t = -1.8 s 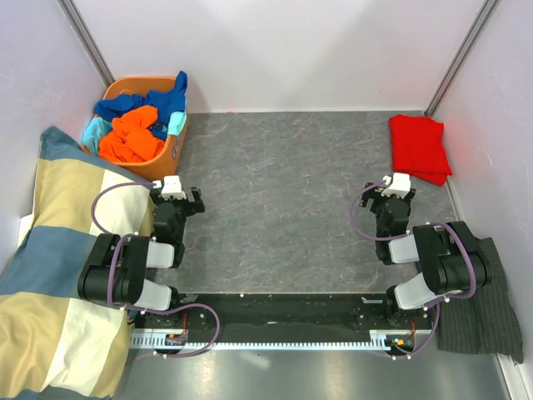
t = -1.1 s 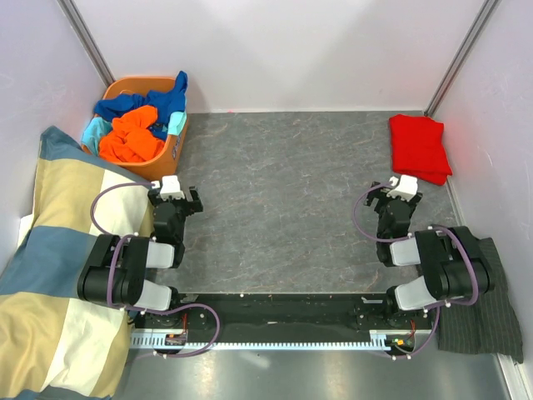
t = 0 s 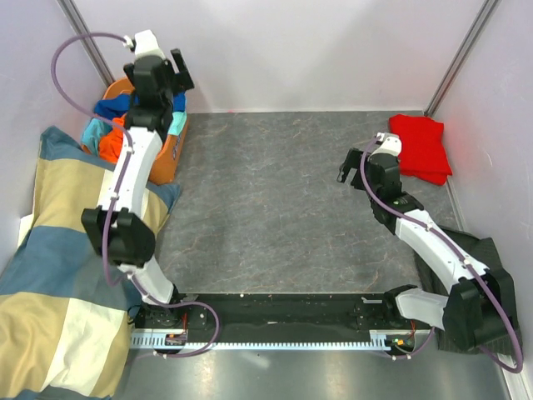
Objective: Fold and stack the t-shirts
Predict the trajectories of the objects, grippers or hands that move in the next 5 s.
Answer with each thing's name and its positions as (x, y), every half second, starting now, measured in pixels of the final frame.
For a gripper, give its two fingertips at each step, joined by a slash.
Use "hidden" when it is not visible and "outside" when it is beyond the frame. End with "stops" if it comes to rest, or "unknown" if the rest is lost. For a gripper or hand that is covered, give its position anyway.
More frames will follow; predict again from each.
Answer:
orange t-shirt: (132, 138) (132, 138) (132, 138) (132, 138) (136, 134) (144, 126) (201, 84) (194, 97) (287, 140) (273, 172) (279, 194)
robot's left gripper: (153, 82)/(181, 72) (117, 104)/(142, 93) (134, 128)/(152, 120) (149, 145)/(149, 145) (143, 131)/(143, 131) (148, 88)/(148, 88) (172, 24)/(172, 24) (194, 25)/(194, 25) (281, 86)/(281, 86) (267, 127)/(267, 127) (283, 128)/(283, 128)
robot's right gripper: (342, 166)/(370, 172) (338, 186)/(366, 190) (337, 193)/(364, 198) (336, 194)/(364, 199) (333, 197)/(360, 202) (331, 198)/(357, 203) (330, 197)/(356, 202) (333, 196)/(359, 201) (346, 178)/(376, 183) (350, 178)/(380, 184) (353, 177)/(383, 184)

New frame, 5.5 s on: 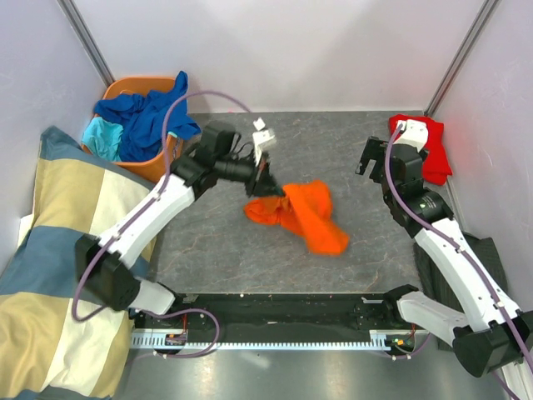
orange t-shirt: (301, 213) (285, 255) (281, 258) (281, 258) (282, 258) (283, 250) (290, 209) (287, 181) (266, 181) (244, 181) (289, 205)
robot's left gripper: (286, 193)/(286, 193) (243, 187)/(264, 201) (225, 196)/(252, 202) (227, 206)/(253, 210) (233, 211)/(258, 215) (251, 215)/(251, 215) (252, 177)/(252, 177) (210, 100)/(210, 100) (189, 110)/(189, 110) (221, 73)/(221, 73) (290, 139)/(310, 145)
robot's right gripper: (365, 156)/(397, 163) (352, 159)/(383, 164) (311, 186)/(338, 184) (299, 224)/(320, 219) (310, 219)/(310, 219) (310, 212)/(310, 212) (330, 185)/(330, 185) (362, 147)/(362, 147) (340, 165)/(340, 165) (338, 170)/(338, 170) (339, 210)/(340, 210)

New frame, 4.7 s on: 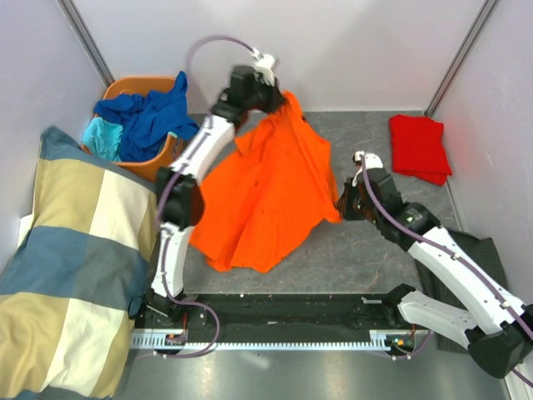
orange t-shirt: (266, 192) (294, 210) (296, 214) (297, 215) (298, 207) (301, 185) stops
robot's left gripper: (284, 100)/(286, 100) (276, 142)/(297, 148) (237, 185)/(261, 190) (236, 203)/(260, 202) (247, 188)/(270, 187) (243, 155)/(265, 152) (239, 156)/(263, 154) (241, 206)/(264, 205) stops
robot's right gripper: (336, 204)/(336, 204) (329, 204)/(359, 206) (329, 189)/(360, 190) (318, 187)/(344, 188) (311, 177)/(335, 181) (325, 158)/(347, 165) (333, 153)/(358, 160) (340, 198)/(357, 202) (346, 196)/(346, 196) (316, 192)/(316, 192) (318, 195)/(346, 194)

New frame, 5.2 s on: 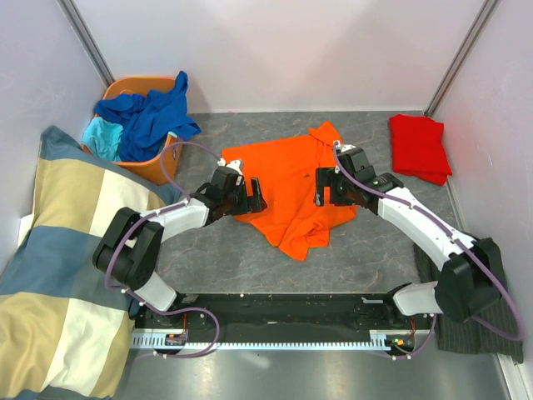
orange t-shirt: (298, 183) (298, 183) (298, 183) (298, 183) (298, 183) (298, 183) (295, 183) (294, 183) (292, 187) (288, 197) (287, 197)
robot's left gripper: (243, 208)/(265, 205) (244, 210)/(266, 207) (244, 211)/(266, 209) (244, 214)/(266, 211) (242, 216)/(265, 214) (241, 218)/(263, 215) (238, 215)/(261, 213) (252, 220)/(260, 219) (244, 211)/(244, 211) (230, 213)/(230, 213) (261, 156)/(284, 157)
robot's right gripper: (315, 200)/(342, 199) (311, 239)/(333, 239) (296, 254)/(315, 255) (297, 253)/(314, 253) (286, 248)/(300, 248) (292, 251)/(292, 251) (318, 210)/(318, 210) (330, 208)/(330, 208) (348, 200)/(348, 200) (368, 185)/(368, 185) (366, 187)/(366, 187)

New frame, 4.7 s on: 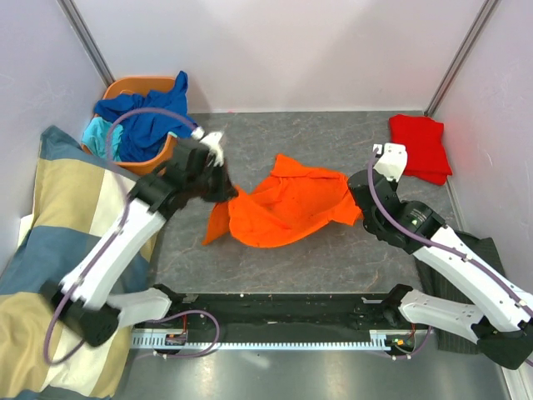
orange t-shirt: (286, 202) (288, 193) (288, 193) (300, 186) (311, 185) (321, 186) (323, 190) stops
robot's left gripper: (237, 194)/(237, 194) (248, 177)/(271, 177) (232, 196)/(257, 196) (239, 209)/(261, 206) (238, 209)/(260, 205) (236, 208)/(257, 203) (234, 209)/(256, 204) (255, 174)/(279, 176) (272, 193)/(286, 198) (279, 188)/(293, 194) (286, 180)/(300, 186)
robot's right gripper: (370, 185)/(370, 185) (367, 190)/(367, 190) (373, 181)/(373, 181) (379, 163)/(379, 163) (413, 153)/(413, 153) (438, 173)/(438, 173) (445, 183)/(445, 183) (429, 190)/(429, 190) (423, 187)/(423, 187) (420, 187)/(420, 187) (417, 188)/(417, 188)

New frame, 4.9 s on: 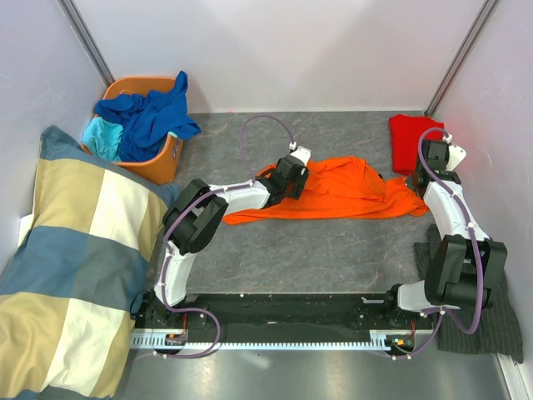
orange t-shirt: (323, 192) (323, 192) (317, 190) (314, 190) (315, 191) (315, 191) (315, 191) (315, 191) (316, 180) (316, 162) (311, 177)
robot's left gripper: (285, 182)/(299, 188) (294, 179)/(294, 179) (280, 176)/(280, 176) (269, 160)/(269, 160) (266, 181)/(278, 189) (261, 193)/(273, 201) (259, 196)/(271, 203) (259, 196)/(267, 200) (256, 191)/(256, 191) (225, 140)/(225, 140) (228, 183)/(228, 183)
robot's right gripper: (418, 187)/(418, 187) (416, 188)/(416, 188) (417, 187)/(417, 187) (421, 176)/(421, 176) (421, 177)/(421, 177) (420, 177)/(420, 177) (418, 178)/(418, 178) (415, 179)/(415, 179) (414, 178)/(414, 178) (419, 143)/(419, 143) (412, 150)/(412, 150)

